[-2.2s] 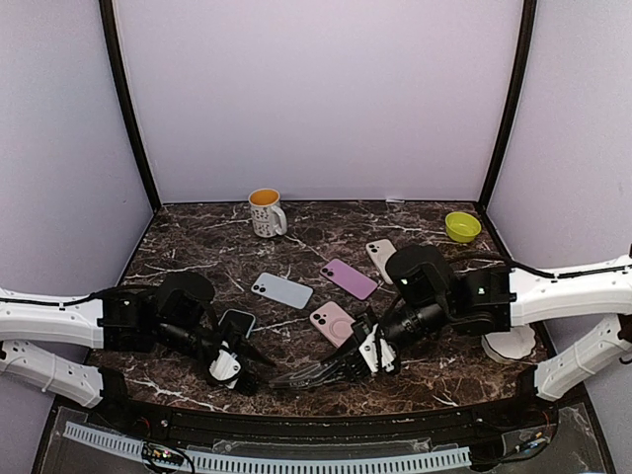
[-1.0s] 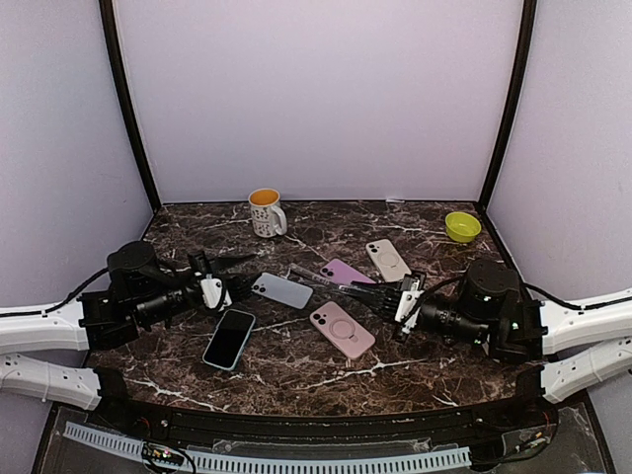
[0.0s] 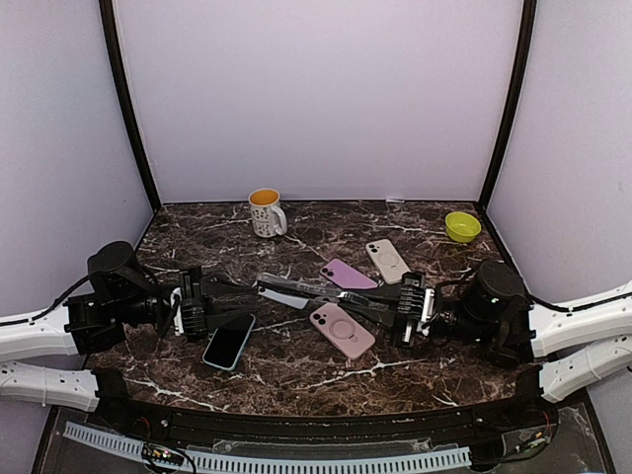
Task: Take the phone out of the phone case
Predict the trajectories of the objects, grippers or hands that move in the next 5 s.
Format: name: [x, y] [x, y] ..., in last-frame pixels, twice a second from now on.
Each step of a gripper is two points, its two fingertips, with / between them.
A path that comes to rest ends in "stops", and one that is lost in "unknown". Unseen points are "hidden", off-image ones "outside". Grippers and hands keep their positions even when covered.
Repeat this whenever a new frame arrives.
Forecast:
robot's left gripper: [257, 291]/[259, 307] [253, 290]/[255, 305] [253, 289]/[255, 305] [254, 289]/[256, 306] [256, 290]/[258, 308] [261, 289]/[263, 309] [261, 284]/[263, 303] [248, 269]/[253, 286] [248, 285]/[251, 302] [251, 290]/[253, 306] [250, 287]/[254, 311]
robot's right gripper: [340, 302]/[342, 294] [339, 302]/[341, 294] [338, 305]/[339, 297] [336, 309]/[337, 301] [333, 310]/[334, 302] [328, 307]/[329, 298] [329, 312]/[330, 303] [342, 302]/[343, 293] [336, 303]/[337, 294] [333, 308]/[334, 299] [332, 308]/[333, 299]

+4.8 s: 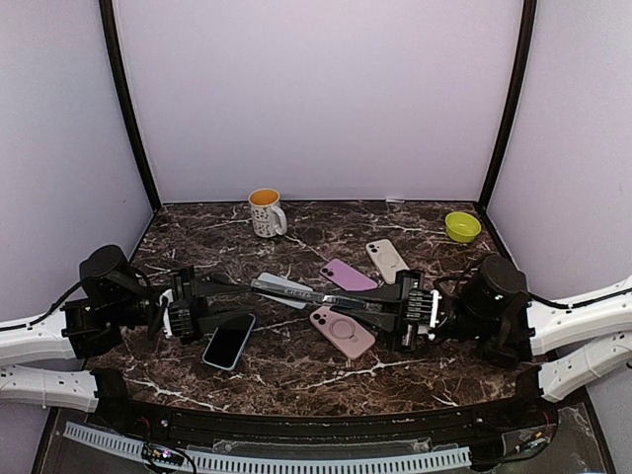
black phone: [298, 294] [296, 291] [297, 288] [299, 288] [306, 323] [332, 339] [311, 318] [281, 301] [278, 299] [276, 297] [275, 295]
clear phone case with white ring: [298, 294] [296, 291] [297, 288] [299, 288] [306, 323] [332, 339] [311, 317] [281, 300] [278, 298] [276, 296] [275, 294]
robot's left gripper: [251, 289]/[253, 308] [250, 286]/[254, 311] [251, 282]/[255, 314] [252, 283]/[257, 320] [253, 277]/[260, 329] [238, 258]/[251, 313] [267, 288]/[267, 333] [270, 293]/[270, 315] [272, 298]/[272, 304] [273, 290]/[274, 296] [270, 295]/[270, 300]
robot's right gripper: [332, 309]/[333, 300] [328, 306]/[329, 296] [321, 303]/[322, 293] [312, 303]/[312, 294] [308, 307]/[308, 298] [322, 345]/[321, 337] [305, 321]/[304, 314] [283, 304]/[283, 297] [279, 308]/[279, 298] [270, 310]/[275, 262] [277, 313]/[280, 275]

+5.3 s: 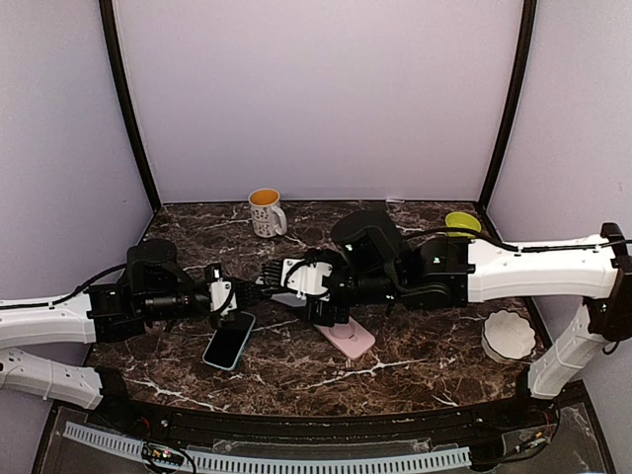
black phone: [275, 293] [272, 291] [283, 287] [305, 255] [331, 197] [307, 230] [290, 249] [283, 259] [281, 260] [280, 284] [289, 301]
clear phone case with white ring: [275, 292] [272, 290] [283, 286] [305, 254] [331, 196] [307, 229] [290, 248] [283, 258] [281, 259] [280, 282] [288, 298]
robot's left gripper: [269, 288]/[269, 294] [269, 288]/[270, 293] [270, 293]/[270, 300] [247, 234]/[265, 292] [221, 211]/[246, 265] [233, 241]/[231, 285] [236, 265]/[228, 291] [237, 269]/[230, 290] [237, 282]/[233, 290] [237, 306]/[233, 314] [243, 311]/[234, 331]
robot's right gripper: [288, 310]/[293, 272] [282, 306]/[285, 281] [282, 300]/[282, 295] [316, 259]/[318, 255] [368, 197]/[371, 194] [359, 232]/[359, 227] [339, 250]/[338, 245] [333, 260]/[332, 255] [331, 261]/[330, 256] [332, 280]/[329, 275] [331, 295]/[328, 290]

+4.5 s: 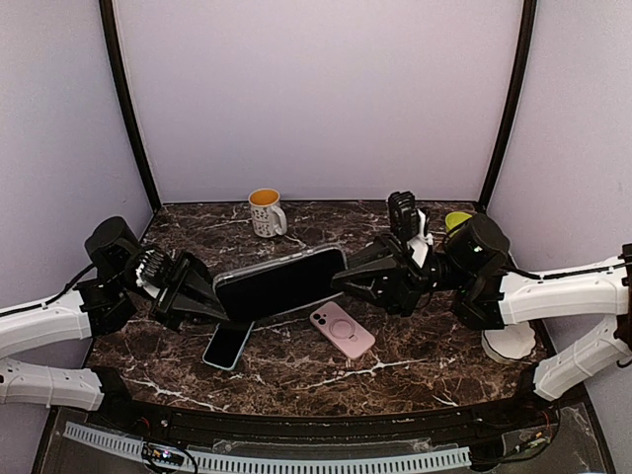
black phone: [280, 285] [290, 302] [313, 291] [339, 257] [322, 270] [301, 283] [293, 282] [292, 285] [290, 289] [284, 294] [277, 297]
clear phone case with white ring: [280, 283] [288, 299] [312, 287] [339, 254] [322, 267] [301, 279] [293, 277] [292, 280] [290, 283] [284, 287] [277, 289]
robot's left gripper: [237, 308]/[233, 316] [244, 309]/[234, 332] [247, 284]/[238, 326] [239, 267]/[240, 307] [245, 284]/[244, 314] [247, 289]/[245, 315] [245, 281]/[244, 308] [245, 280]/[245, 306] [248, 282]/[248, 309] [250, 287]/[249, 311] [250, 293]/[250, 308]
robot's right gripper: [332, 282]/[329, 277] [331, 295]/[328, 291] [364, 285]/[362, 279] [386, 256]/[387, 251] [359, 276]/[360, 270] [339, 282]/[340, 276] [338, 285]/[338, 278] [336, 288]/[337, 281] [336, 293]/[336, 286] [329, 297]/[330, 291] [321, 301]/[321, 295]

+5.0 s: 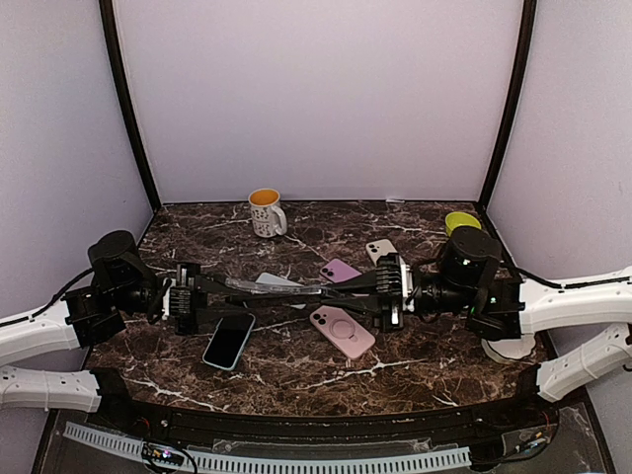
black phone: [276, 297] [276, 299] [276, 303] [277, 307] [281, 309] [281, 311] [281, 317] stops
clear phone case with white ring: [276, 289] [277, 293] [277, 298] [277, 303] [281, 307] [283, 311] [289, 323] [304, 315] [311, 309] stops
robot's left gripper: [250, 294]/[250, 308] [251, 297]/[251, 303] [258, 302]/[258, 307] [263, 307]/[263, 312] [264, 309]/[263, 313] stops
robot's right gripper: [321, 302]/[321, 295] [318, 310]/[318, 295] [316, 320]/[318, 270] [273, 296]/[286, 257] [262, 307]/[271, 284] [264, 309]/[270, 293] [266, 312]/[269, 303] [269, 310]/[271, 303] [297, 277]/[309, 257] [318, 296]/[328, 261] [312, 329]/[316, 297]

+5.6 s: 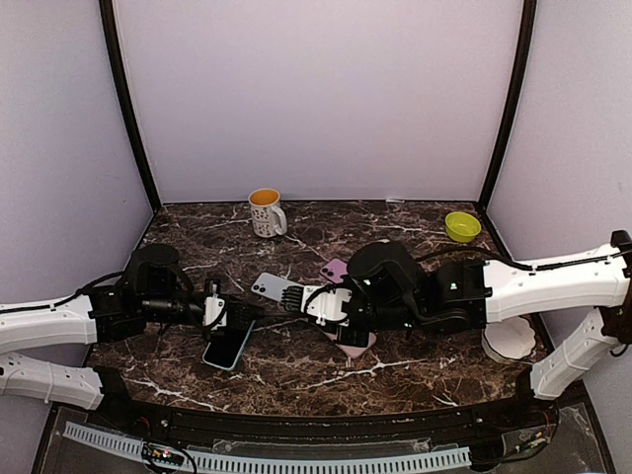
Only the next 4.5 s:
black phone: [281, 315] [281, 314] [286, 313] [323, 296] [388, 287] [400, 311] stops
robot's left gripper: [263, 310]/[263, 315] [263, 308]/[263, 312] [263, 306]/[263, 317] [264, 281]/[265, 323] [262, 279]/[264, 320] [262, 278]/[264, 319] [262, 278]/[264, 318] [262, 270]/[267, 309] [239, 236]/[263, 269] [211, 280]/[247, 298]
robot's right gripper: [311, 320]/[313, 306] [314, 319]/[316, 307] [314, 319]/[315, 316] [344, 312]/[346, 309] [410, 292]/[412, 290] [414, 311]/[416, 310] [404, 323]/[413, 316] [387, 312]/[412, 299] [367, 287]/[404, 274] [351, 289]/[391, 276]

